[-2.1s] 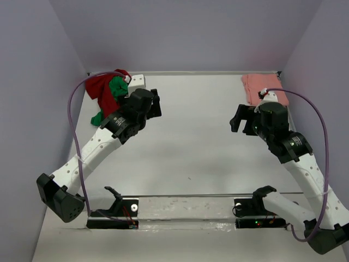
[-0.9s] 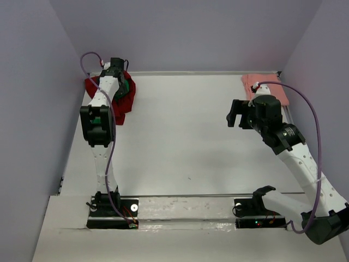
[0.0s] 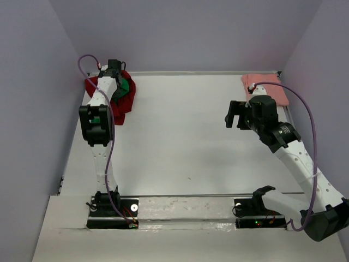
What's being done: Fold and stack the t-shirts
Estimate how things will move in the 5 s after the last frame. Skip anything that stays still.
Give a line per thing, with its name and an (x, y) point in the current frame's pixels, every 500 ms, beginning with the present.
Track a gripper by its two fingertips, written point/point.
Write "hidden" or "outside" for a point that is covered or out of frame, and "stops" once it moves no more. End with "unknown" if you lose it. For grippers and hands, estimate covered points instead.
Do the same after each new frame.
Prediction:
red t-shirt: (112, 95) (112, 95) (95, 78) (99, 64) (131, 57) (152, 81) (119, 113) (123, 88) (128, 74) (138, 111) (160, 93)
green t-shirt: (109, 102) (110, 101) (99, 107) (93, 112) stops
robot's left gripper: (109, 100)/(110, 100) (102, 91)/(102, 91) (65, 21)/(65, 21) (74, 5)/(74, 5) (124, 2)/(124, 2) (114, 3)/(114, 3) (93, 36)/(93, 36) (122, 22)/(122, 22) (57, 33)/(57, 33) (150, 35)/(150, 35) (178, 48)/(178, 48)
robot's right gripper: (226, 117)/(245, 118) (222, 120)/(241, 120) (215, 125)/(232, 124) (210, 128)/(227, 127) (207, 132)/(224, 131) (235, 103)/(235, 103) (257, 82)/(257, 82) (255, 82)/(255, 82) (252, 82)/(252, 82) (250, 83)/(250, 83) (248, 83)/(248, 83)

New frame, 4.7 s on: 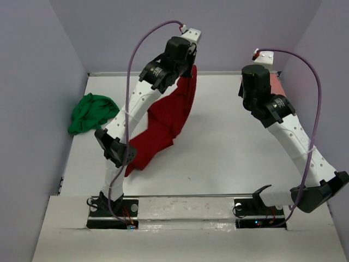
red t-shirt: (162, 123) (160, 80) (152, 94) (152, 92) (144, 94) (132, 104) (121, 113) (182, 91) (190, 113) (181, 130) (181, 130)
robot's left gripper: (188, 65)/(188, 65) (143, 27)/(143, 27) (146, 69)/(146, 69) (137, 21)/(137, 21) (171, 45)/(171, 45) (115, 39)/(115, 39) (104, 31)/(104, 31) (186, 52)/(186, 52) (160, 49)/(173, 51) (131, 85)/(152, 82) (135, 115)/(154, 111)
robot's right gripper: (250, 83)/(250, 83) (246, 84)/(246, 84) (244, 84)/(244, 84) (243, 85)/(243, 85) (242, 85)/(242, 85) (242, 85)/(242, 85) (241, 85)/(241, 85) (241, 86)/(241, 86) (239, 86)/(239, 86) (237, 86)/(237, 86) (220, 123)/(224, 123)

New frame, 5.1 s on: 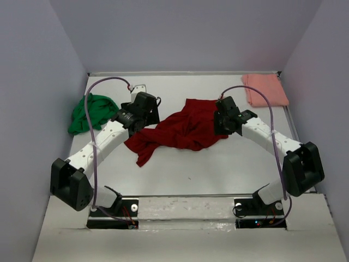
robot's left gripper: (134, 120)/(153, 118) (135, 114)/(154, 111) (135, 114)/(154, 111) (135, 114)/(154, 111) (135, 114)/(154, 111) (135, 126)/(153, 123) (137, 127)/(156, 124) (137, 126)/(156, 124) (136, 124)/(155, 122) (139, 125)/(157, 123) (139, 124)/(157, 122)
robot's right gripper: (214, 132)/(220, 132) (205, 138)/(210, 138) (212, 126)/(218, 126) (214, 126)/(219, 126) (216, 124)/(216, 124) (224, 96)/(224, 96) (235, 101)/(235, 101) (212, 121)/(212, 121) (201, 123)/(201, 123) (202, 118)/(209, 117) (210, 114)/(215, 113)

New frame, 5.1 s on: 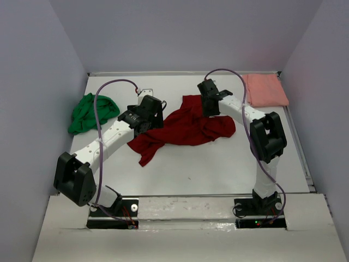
robot's left gripper: (139, 124)/(157, 123) (139, 124)/(157, 123) (139, 124)/(157, 123) (140, 124)/(158, 124) (140, 126)/(158, 125) (140, 126)/(158, 125) (140, 126)/(158, 125) (140, 126)/(158, 125) (140, 126)/(158, 125) (138, 127)/(156, 125) (132, 137)/(150, 134)
robot's right gripper: (207, 114)/(212, 114) (206, 118)/(211, 118) (208, 121)/(210, 121) (207, 118)/(207, 118) (204, 114)/(209, 113) (204, 114)/(209, 113) (207, 115)/(212, 114) (207, 117)/(211, 117) (204, 119)/(207, 119) (210, 118)/(210, 118) (220, 96)/(220, 96)

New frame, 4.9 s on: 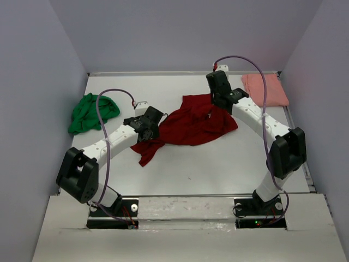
robot's left gripper: (133, 137)/(151, 134) (131, 141)/(148, 139) (125, 132)/(142, 127) (134, 132)/(147, 124) (117, 141)/(131, 132) (124, 147)/(137, 139) (124, 142)/(134, 135) (128, 141)/(133, 137) (121, 141)/(130, 134) (124, 145)/(133, 138) (130, 141)/(133, 139)
robot's right gripper: (220, 97)/(220, 97) (229, 64)/(229, 64) (234, 65)/(234, 65) (232, 70)/(232, 70) (229, 73)/(229, 73) (230, 72)/(230, 72) (229, 76)/(229, 76) stops

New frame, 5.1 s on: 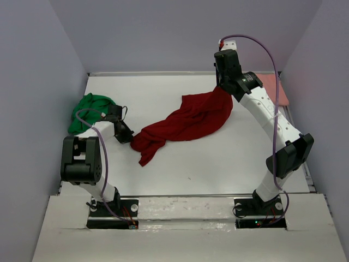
red t-shirt: (187, 121) (187, 121) (178, 93) (184, 110) (191, 127) (192, 79) (199, 116) (189, 136) (186, 132) (183, 127) (182, 128)
robot's left gripper: (132, 140)/(132, 140) (130, 121)/(130, 121) (114, 74)/(114, 74) (104, 90)/(104, 90) (123, 73)/(123, 73) (117, 65)/(117, 65) (87, 97)/(87, 97) (119, 81)/(119, 81) (132, 93)/(132, 93) (134, 87)/(134, 87) (122, 94)/(122, 94)
robot's right gripper: (226, 77)/(226, 77) (237, 81)/(237, 81) (285, 57)/(285, 57) (339, 57)/(339, 57) (262, 30)/(262, 30) (284, 33)/(284, 33) (337, 48)/(337, 48) (263, 22)/(263, 22) (231, 55)/(231, 55) (229, 70)/(229, 70) (232, 77)/(232, 77)

